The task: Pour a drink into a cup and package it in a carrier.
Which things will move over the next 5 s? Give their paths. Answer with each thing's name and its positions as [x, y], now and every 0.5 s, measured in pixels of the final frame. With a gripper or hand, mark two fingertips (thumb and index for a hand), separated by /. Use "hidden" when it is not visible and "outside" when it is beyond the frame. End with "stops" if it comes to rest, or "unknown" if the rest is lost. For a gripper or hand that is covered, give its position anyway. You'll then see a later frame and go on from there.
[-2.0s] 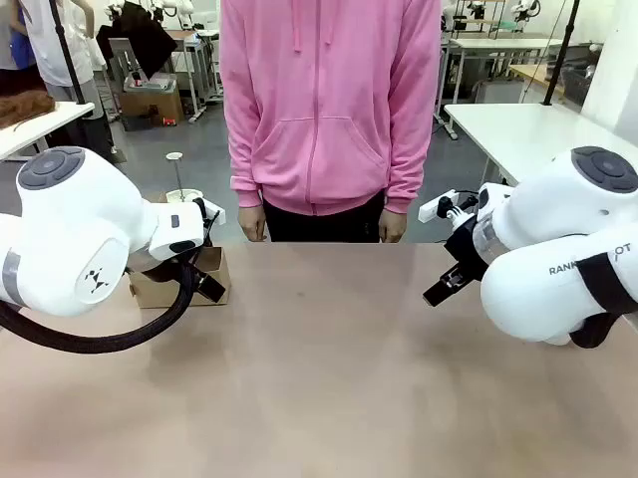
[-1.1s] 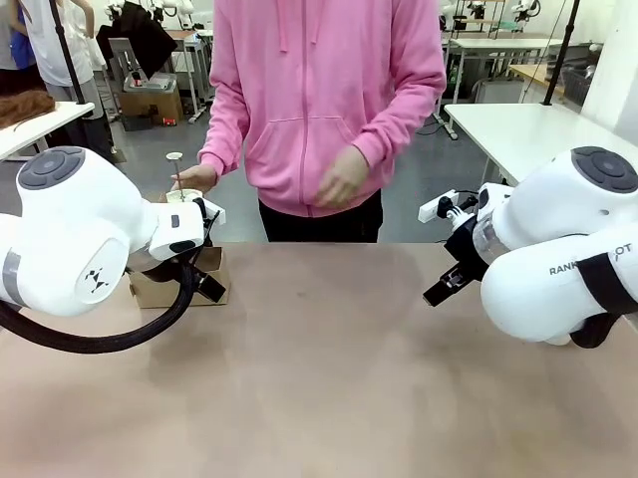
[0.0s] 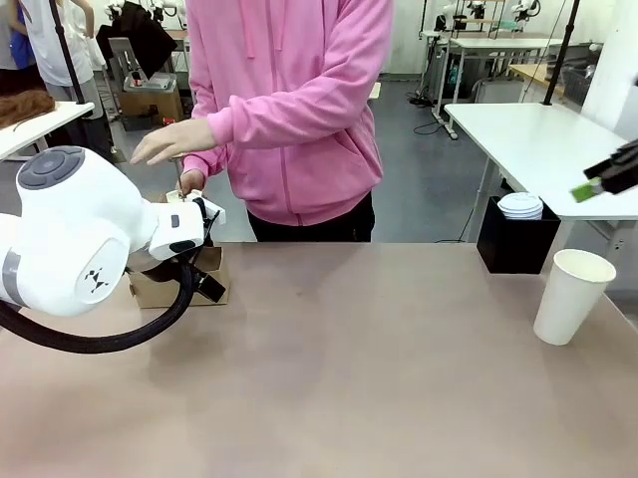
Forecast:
glass French press: [187, 227] [187, 227] [187, 227] [187, 227] [187, 228] [187, 229] [187, 230] [187, 230] [201, 218] [219, 203] [236, 188]
tall white paper cup: [571, 297] [571, 297] [571, 297] [571, 297] [571, 297] [571, 297] [571, 297] [571, 297] [563, 288] [552, 277] [541, 266]
hand on the left: [182, 190]/[183, 200] [182, 190]/[183, 200] [182, 190]/[183, 200] [182, 191]/[183, 200] [182, 191]/[183, 200] outside outside outside outside outside [224, 156]/[225, 168]
hand on the right: [159, 151]/[131, 162] [152, 145]/[124, 173] [155, 159]/[129, 179] [157, 166]/[132, 183] [158, 173]/[136, 187] [153, 173]/[138, 193] [152, 177]/[140, 197] [152, 178]/[143, 197] [169, 168]/[159, 185] [190, 154]/[179, 170] [212, 141]/[198, 155]
robot's right gripper: [583, 177]/[569, 193] [614, 195]/[616, 216] [613, 206]/[617, 227] outside outside [610, 280]/[626, 307] [584, 282]/[592, 307] [569, 280]/[576, 304] [544, 279]/[549, 301] [539, 280]/[544, 299] [531, 264]/[534, 281]

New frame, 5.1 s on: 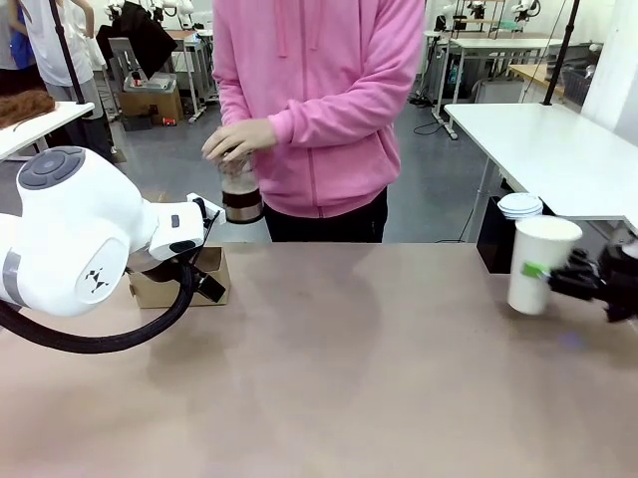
glass French press: [239, 185] [282, 140] [290, 138] [296, 150] [314, 158] [345, 162] [352, 172] [353, 172] stops
tall white paper cup: [539, 264] [449, 214] [403, 209] [395, 214] stops
hand on the left: [224, 156]/[225, 168] [261, 110]/[264, 124] [266, 104]/[270, 121] [272, 114]/[275, 131] [294, 123]/[294, 141] [334, 127]/[333, 146] [357, 132]/[348, 151] [368, 131]/[356, 148] [377, 130]/[364, 145] [383, 128]/[371, 143] [376, 131]/[365, 148]
hand on the right: [216, 138]/[202, 152] [259, 81]/[249, 101] [265, 72]/[258, 97] [277, 86]/[271, 106] [304, 98]/[300, 108] [348, 94]/[358, 112] [365, 101]/[376, 128] [366, 106]/[382, 135] [370, 108]/[388, 139] [374, 109]/[393, 142] [369, 109]/[389, 139]
robot's right gripper: [519, 249]/[520, 265] [432, 196]/[422, 206] [388, 196]/[375, 206] [389, 204]/[376, 213] stops

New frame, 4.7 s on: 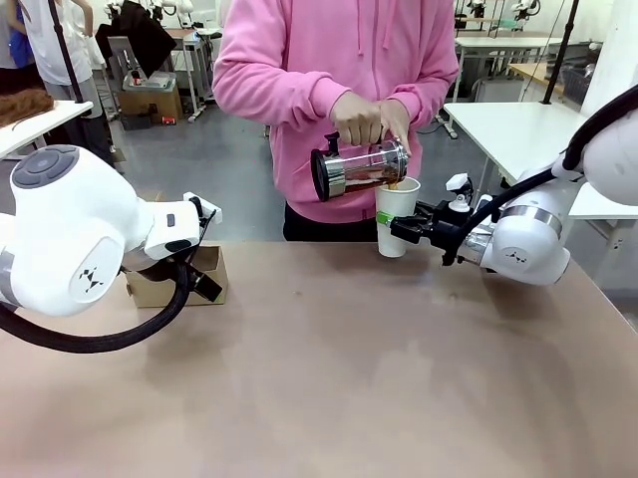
glass French press: [359, 168] [356, 175] [327, 182] [225, 206] [175, 225] stops
white plastic lid: hidden hidden hidden hidden hidden hidden hidden hidden [512, 142] [455, 162] [398, 184]
hand on the left: [385, 126]/[374, 142] [370, 133]/[359, 151] [309, 152]/[308, 167] [212, 163]/[211, 176] [193, 189]/[191, 199] [185, 190]/[189, 201] [273, 243]/[267, 254] [311, 227]/[311, 237] [354, 205]/[357, 231] [375, 194]/[379, 242] [377, 194]/[388, 248]
hand on the right: [375, 110]/[394, 142] [365, 109]/[386, 136] [318, 115]/[324, 138] [229, 149]/[215, 162] [179, 172]/[158, 186] [237, 170]/[233, 186] [418, 187]/[424, 200] [470, 189]/[479, 198] [498, 161]/[518, 174] [442, 150]/[458, 170] [371, 172]/[384, 192]

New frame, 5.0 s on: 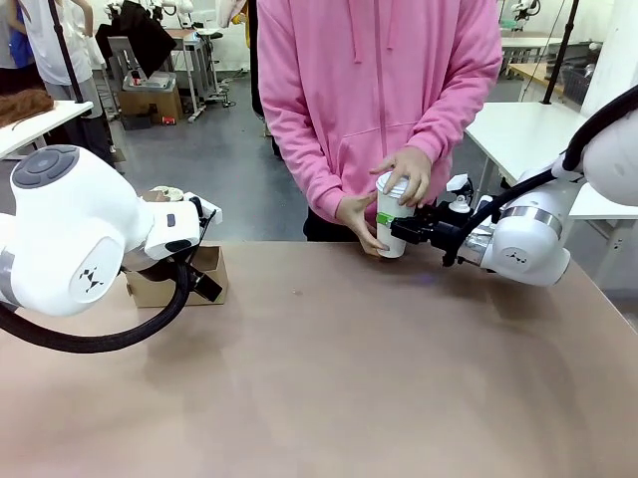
glass French press: [174, 227] [174, 227] [174, 227] [174, 227] [174, 227] [210, 219] [299, 201] [372, 177] [421, 145] [470, 113] [504, 97]
tall white paper cup: [395, 216] [395, 220] [395, 218] [395, 218] [395, 218] [409, 201] [446, 157] [468, 133] [471, 136] [473, 139] [474, 140]
white plastic lid: [398, 184] [400, 190] [400, 187] [400, 186] [400, 186] [416, 165] [454, 112] [477, 81] [479, 84] stops
hand on the left: [377, 194]/[388, 248] [378, 197]/[392, 245] [374, 198]/[381, 252] [306, 195]/[311, 235] [222, 190]/[227, 211] [204, 182]/[208, 193] [286, 168]/[287, 182] [353, 147]/[353, 162] [398, 117]/[401, 130] [443, 88]/[449, 98] outside
hand on the right: [371, 172]/[384, 192] [379, 183]/[382, 199] [382, 169]/[410, 187] [392, 178]/[416, 193] [404, 192]/[416, 204] [412, 201]/[417, 209] [414, 202]/[417, 207] [415, 202]/[418, 206] outside outside outside
robot's left gripper: [218, 300]/[185, 278] [218, 300]/[185, 278] [218, 300]/[185, 278] [218, 300]/[185, 278] [218, 300]/[185, 278] [218, 300]/[185, 278] [218, 300]/[185, 278] [218, 300]/[185, 278] [218, 300]/[185, 278] [218, 300]/[185, 278] [207, 279]/[171, 258]
robot's right gripper: [390, 206]/[377, 215] [391, 209]/[378, 218] [390, 207]/[377, 217] [390, 207]/[377, 217] [390, 207]/[377, 217] [397, 193]/[384, 203] [440, 133]/[424, 141] [460, 123]/[445, 133] [461, 129]/[447, 140] stops

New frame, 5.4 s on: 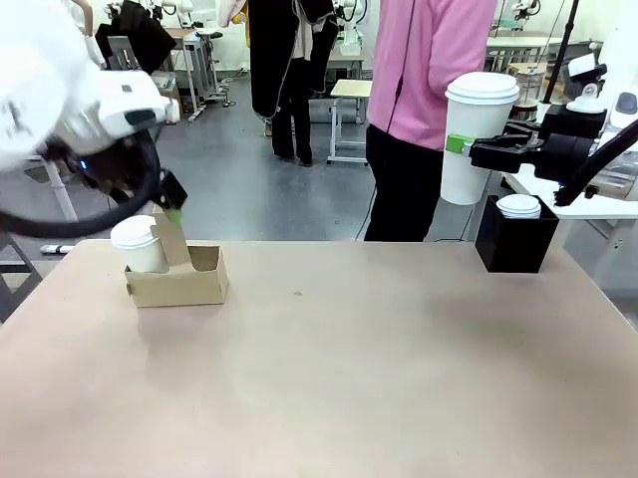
glass French press: [524, 93] [538, 106] [554, 115] [559, 115] stops
brown cardboard cup carrier: [175, 265] [175, 265] [175, 265] [175, 265] [175, 265] [173, 266] [174, 263] [218, 280] [272, 304] [327, 327] [333, 340]
short white lidded cup: [145, 255] [145, 255] [145, 255] [145, 255] [144, 255] [142, 255] [143, 252] [186, 269] [240, 293] [293, 316] [299, 329]
hand on the left: outside [523, 88]/[525, 101] [546, 103]/[542, 114] [551, 104]/[547, 115] [547, 106]/[545, 117] outside [395, 142]/[390, 150] outside outside outside outside
hand on the right: outside outside outside outside outside outside [439, 136]/[442, 142] [425, 138]/[428, 144] [409, 140]/[411, 146] [392, 142]/[394, 148] outside
robot's left gripper: [179, 221]/[132, 206] [171, 179]/[120, 172] [182, 196]/[134, 193] [166, 209]/[150, 208] [163, 210]/[158, 209] [164, 211]/[163, 211] [165, 210]/[164, 210] [197, 174]/[196, 174] [284, 213]/[283, 213] [327, 261]/[325, 261] [333, 278]/[332, 278]

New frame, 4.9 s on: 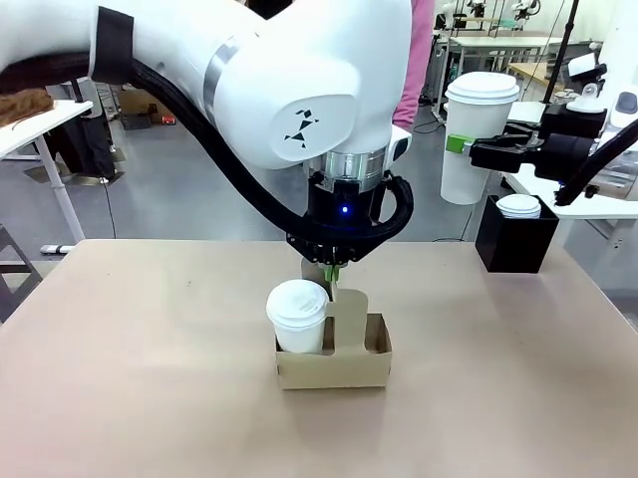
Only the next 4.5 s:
tall white paper cup: [474, 140] [474, 140] [474, 140] [458, 166] [443, 196] [436, 219] [421, 231] [398, 250] [385, 269] [381, 281]
white plastic lid: [482, 88] [482, 88] [482, 88] [465, 115] [448, 148] [441, 173] [427, 186] [404, 205] [390, 224] [386, 238]
hand on the left: outside outside outside [272, 171]/[268, 178] [279, 178]/[275, 185] [295, 188]/[290, 194] [293, 209]/[288, 216] [276, 224]/[271, 231] [267, 229]/[262, 235] [266, 233]/[261, 239]
hand on the right: outside [396, 162]/[398, 168] outside [380, 175]/[383, 180] [388, 177]/[392, 182] [403, 180]/[407, 186] [401, 187]/[405, 194] [389, 202]/[394, 209] [386, 210]/[390, 218] [387, 213]/[392, 221]
robot's left gripper: [333, 276]/[332, 276] [334, 279]/[333, 279] [354, 278]/[315, 277] [359, 258]/[299, 257] [274, 217]/[215, 205] [169, 229]/[134, 205] [170, 240]/[136, 214] [137, 270]/[115, 241] [132, 267]/[118, 238] [137, 278]/[126, 250]
robot's right gripper: [462, 129]/[447, 140] [462, 129]/[447, 140] [462, 129]/[447, 140] [447, 149]/[437, 160] [419, 192]/[428, 206] [410, 216]/[422, 234] [405, 218]/[419, 236] [369, 239]/[393, 259] [358, 259]/[383, 279] [354, 270]/[379, 291]

